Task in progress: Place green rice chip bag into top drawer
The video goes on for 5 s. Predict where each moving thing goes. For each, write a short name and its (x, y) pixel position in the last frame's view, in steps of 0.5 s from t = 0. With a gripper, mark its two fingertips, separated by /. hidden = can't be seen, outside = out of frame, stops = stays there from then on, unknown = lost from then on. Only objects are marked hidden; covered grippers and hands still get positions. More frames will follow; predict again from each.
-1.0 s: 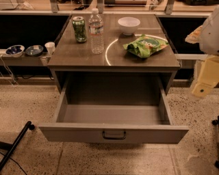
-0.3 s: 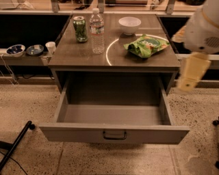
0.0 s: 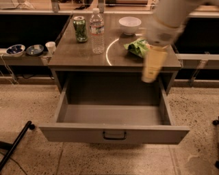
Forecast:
green rice chip bag: (146, 46) (146, 46) (146, 46) (146, 46) (146, 46) (146, 46) (146, 45) (143, 42) (138, 34) (146, 19) (149, 13)
robot gripper: (147, 81)/(141, 37) (124, 75)/(118, 36) (120, 70)/(113, 33) (136, 62)/(128, 24) (141, 58)/(133, 27) (141, 57)/(132, 35) (141, 58)/(133, 40) (137, 52)/(133, 37) (133, 41)/(131, 27) (138, 27)/(139, 11) (138, 19)/(142, 6)

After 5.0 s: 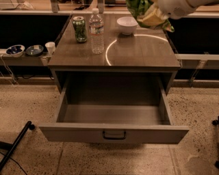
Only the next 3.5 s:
green rice chip bag: (149, 13) (148, 23) (148, 45) (147, 71) (146, 98) (137, 101) (127, 103) (121, 105)
robot gripper: (138, 19)/(142, 6) (139, 32)/(144, 14) (140, 53)/(144, 35) (140, 79)/(143, 62) (140, 105)/(142, 89) (131, 107)/(132, 92) (122, 109)/(123, 95) (115, 111)/(116, 97)

